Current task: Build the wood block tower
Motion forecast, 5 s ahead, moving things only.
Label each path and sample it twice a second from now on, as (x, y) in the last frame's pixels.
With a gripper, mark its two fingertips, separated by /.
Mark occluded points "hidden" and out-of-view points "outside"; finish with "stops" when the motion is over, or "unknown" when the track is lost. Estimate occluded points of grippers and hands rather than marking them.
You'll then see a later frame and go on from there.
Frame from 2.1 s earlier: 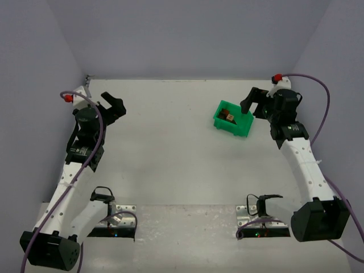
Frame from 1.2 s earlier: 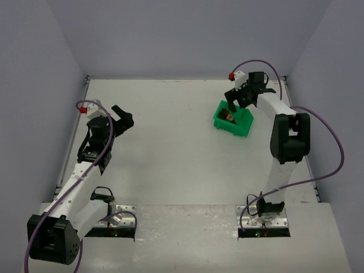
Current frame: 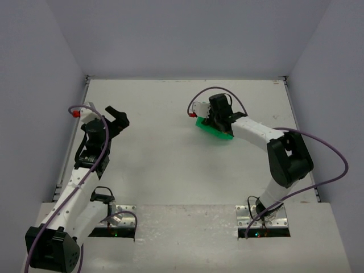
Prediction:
green plastic bin: (216, 124) (226, 110) (217, 112) (216, 117) (217, 118) (219, 118) (223, 111) (227, 102) (242, 104) (258, 105) (268, 105)
light wood cube: hidden (230, 114) (225, 118) (225, 123) hidden (196, 158) stops
dark brown long block: hidden (234, 114) (224, 117) (219, 122) hidden hidden hidden hidden (201, 131) stops
robot's right gripper: (224, 111)/(224, 110) (224, 102)/(223, 101) (217, 107)/(217, 106) (214, 114)/(213, 113) (215, 114)/(214, 113) (216, 113)/(216, 113) (216, 111)/(216, 110) (228, 89)/(228, 87) (250, 101)/(251, 100) (269, 104)/(270, 104) (271, 107)/(284, 107)

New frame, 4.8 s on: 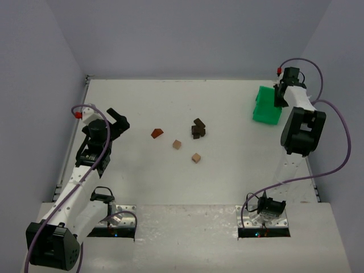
robot's left gripper: (107, 127)/(124, 117) (108, 127)/(125, 117) (114, 126)/(131, 118) (120, 125)/(136, 119) stops
robot's right gripper: (277, 106)/(281, 106) (261, 103)/(280, 101) (205, 136)/(211, 118) (198, 141)/(203, 124) (194, 136)/(199, 120) (194, 135)/(199, 121) (196, 130)/(197, 127) (195, 121)/(198, 116) (195, 135)/(200, 124) (192, 131)/(197, 120) (194, 128)/(195, 125)

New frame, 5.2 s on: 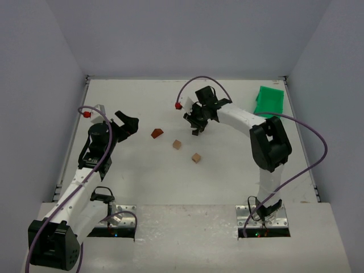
dark brown long block: (200, 126) (214, 126) (229, 135) (228, 137) (227, 132) (223, 131) (222, 131) (222, 131) (222, 131) (222, 131) hidden
robot's left gripper: (121, 126)/(137, 119) (121, 125)/(137, 119) (121, 126)/(137, 119) (121, 126)/(137, 119) (121, 126)/(137, 119) (122, 126)/(138, 120) (122, 126)/(138, 120) (122, 126)/(138, 119) (122, 126)/(138, 119) (123, 126)/(138, 120) (152, 129)/(163, 130)
robot's right gripper: (192, 126)/(194, 122) (211, 112)/(215, 110) (226, 132)/(230, 131) (227, 133)/(231, 133) (223, 127)/(227, 126) (218, 127)/(221, 125) (201, 126)/(217, 117) (192, 129)/(208, 129) (191, 130)/(202, 131) (194, 132)/(199, 132) (187, 147)/(191, 143)

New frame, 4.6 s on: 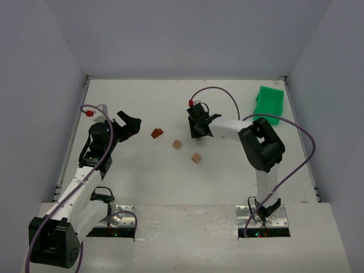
dark brown arch block: hidden (181, 140) (180, 145) (179, 147) (180, 146) (181, 145) (180, 140) (178, 135) (178, 136) (179, 139) (180, 140)
robot's left gripper: (125, 126)/(140, 120) (157, 131)/(168, 134) (171, 139)/(180, 142) (175, 138)/(177, 138) (175, 137)/(179, 139) (176, 136)/(180, 138) (174, 136)/(182, 140) (178, 137)/(181, 139) stops
robot's right gripper: (194, 134)/(199, 134) (185, 147)/(188, 144) (178, 155)/(180, 150) (178, 156)/(180, 151) (178, 154)/(181, 149) (179, 153)/(182, 148) (179, 147)/(181, 142) (179, 145)/(181, 140) (179, 145)/(182, 140) (180, 149)/(183, 144) (181, 149)/(184, 144)

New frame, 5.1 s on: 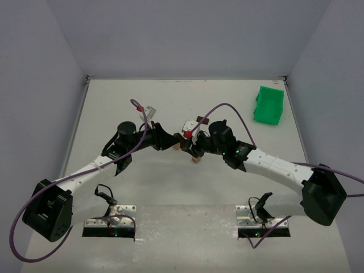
dark brown arch block: (180, 140) (181, 145) (180, 154) (179, 156) hidden hidden (214, 135) stops
robot's left gripper: (178, 138)/(180, 140) (177, 140)/(179, 143) (179, 154)/(179, 159) (178, 155)/(178, 160) (174, 141)/(178, 160) (164, 128)/(177, 138) stops
robot's right gripper: (182, 149)/(184, 144) (181, 159)/(189, 141) (180, 164)/(185, 145) (179, 161)/(180, 156) (192, 144)/(195, 141) (211, 137)/(215, 135) (211, 136)/(215, 134) (213, 136)/(217, 134) (212, 138)/(220, 134) (205, 136)/(221, 127) (208, 134)/(224, 125)

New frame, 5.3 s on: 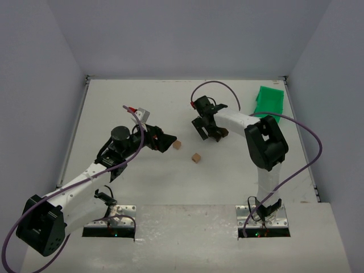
robot's right gripper: (208, 136)/(223, 127) (209, 134)/(225, 126) (210, 132)/(227, 125) (211, 132)/(227, 125) (213, 131)/(229, 124) (211, 135)/(227, 127) (217, 145)/(235, 140) (220, 151)/(223, 151) (215, 144)/(218, 144) (217, 142)/(220, 142) (213, 141)/(232, 138)

